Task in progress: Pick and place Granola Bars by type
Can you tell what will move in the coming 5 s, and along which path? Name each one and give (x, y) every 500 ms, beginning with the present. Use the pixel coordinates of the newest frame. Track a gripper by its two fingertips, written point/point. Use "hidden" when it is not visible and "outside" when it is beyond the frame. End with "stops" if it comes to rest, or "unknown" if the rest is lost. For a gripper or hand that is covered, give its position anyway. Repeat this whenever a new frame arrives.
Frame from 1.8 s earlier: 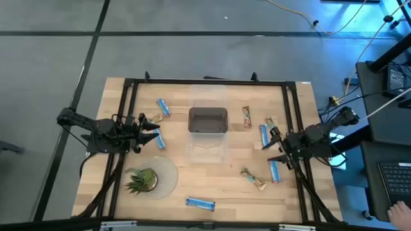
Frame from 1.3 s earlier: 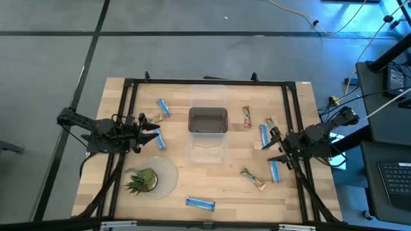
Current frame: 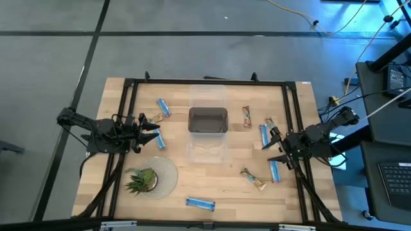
robot's left gripper: (161, 127)/(159, 134) (161, 127)/(159, 134) (161, 127)/(159, 134) (158, 117)/(158, 123) (153, 108)/(155, 112) (153, 108)/(156, 113) (153, 108)/(157, 115) (150, 104)/(153, 108) (150, 95)/(158, 102) (165, 96)/(168, 107) (164, 97)/(161, 107)
robot's right gripper: (268, 160)/(263, 149) (261, 139)/(261, 129) (262, 125)/(265, 117) (265, 117)/(270, 111) (267, 115)/(273, 109) (267, 114)/(273, 109) (268, 113)/(274, 108) stops

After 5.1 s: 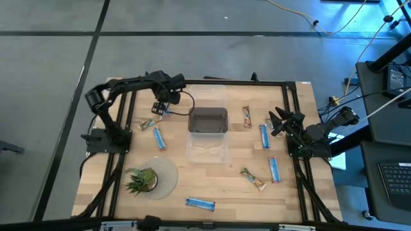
blue granola bar: (164, 107) (164, 107) (164, 107) (163, 108) (162, 109) (167, 100) (182, 90) (200, 87) (204, 95) (204, 98) (204, 98)
robot's left gripper: (163, 97)/(160, 106) (165, 99)/(161, 107) (165, 100)/(161, 106) (162, 106)/(158, 111) (162, 109)/(160, 111) (163, 107)/(162, 108) (180, 88)/(181, 90) (206, 88)/(206, 90) (206, 98)/(207, 100) stops

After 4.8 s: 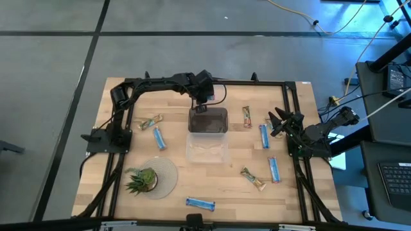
gold granola bar: (151, 122) (151, 122) (151, 122) (151, 122) (151, 122) (151, 122) (151, 122) (151, 122) (151, 122) (151, 122) (162, 113)
robot's left gripper: (206, 99)/(206, 101) (206, 99)/(206, 101) (205, 97)/(206, 103) (197, 89)/(198, 98) (168, 95)/(170, 104) (152, 109)/(156, 116) (148, 118)/(152, 124) (148, 120)/(152, 126) (148, 119)/(153, 125) (148, 122)/(151, 127) (151, 123)/(152, 125)

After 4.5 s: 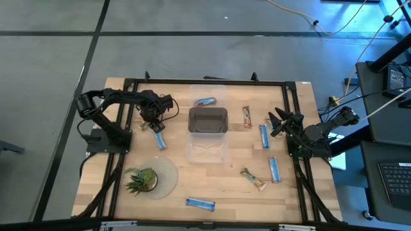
gold granola bar: (151, 122) (162, 113) (172, 105) (192, 101) (205, 116) (209, 123) (210, 125) stops
robot's left gripper: (148, 122)/(151, 127) (151, 123)/(152, 125) (166, 110)/(168, 112) (192, 98)/(193, 100) (208, 116)/(208, 118) (207, 124)/(208, 126) (208, 122)/(208, 126) (208, 117)/(209, 126) (210, 113)/(210, 124) (207, 139)/(204, 151) (193, 169)/(190, 182)

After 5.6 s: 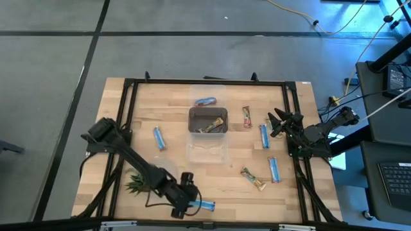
blue granola bar: (200, 204) (200, 204) (200, 204) (200, 204) (201, 203) (201, 199) (206, 173) (206, 151) (205, 146) stops
robot's left gripper: (196, 193)/(193, 205) (196, 195)/(193, 207) (197, 197)/(196, 209) (197, 195)/(195, 206) (195, 199)/(194, 205) (194, 199)/(193, 203) (203, 173)/(203, 177) (201, 146)/(201, 150) (200, 144)/(200, 147) (200, 144)/(200, 148) (200, 143)/(200, 151)

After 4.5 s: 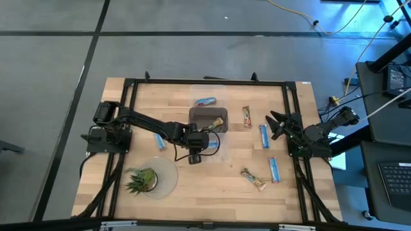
robot's left gripper: (200, 144)/(200, 148) (200, 143)/(200, 151) (191, 129)/(191, 137) (180, 124)/(180, 133) (162, 130)/(160, 138) (163, 134)/(158, 141) (162, 137)/(156, 143) (159, 140)/(153, 145) (161, 141)/(154, 146) (162, 141)/(157, 147) (163, 140)/(161, 148)
robot's right gripper: (266, 116)/(271, 111) (268, 114)/(273, 109) (269, 113)/(274, 109) (273, 109)/(280, 106) stops

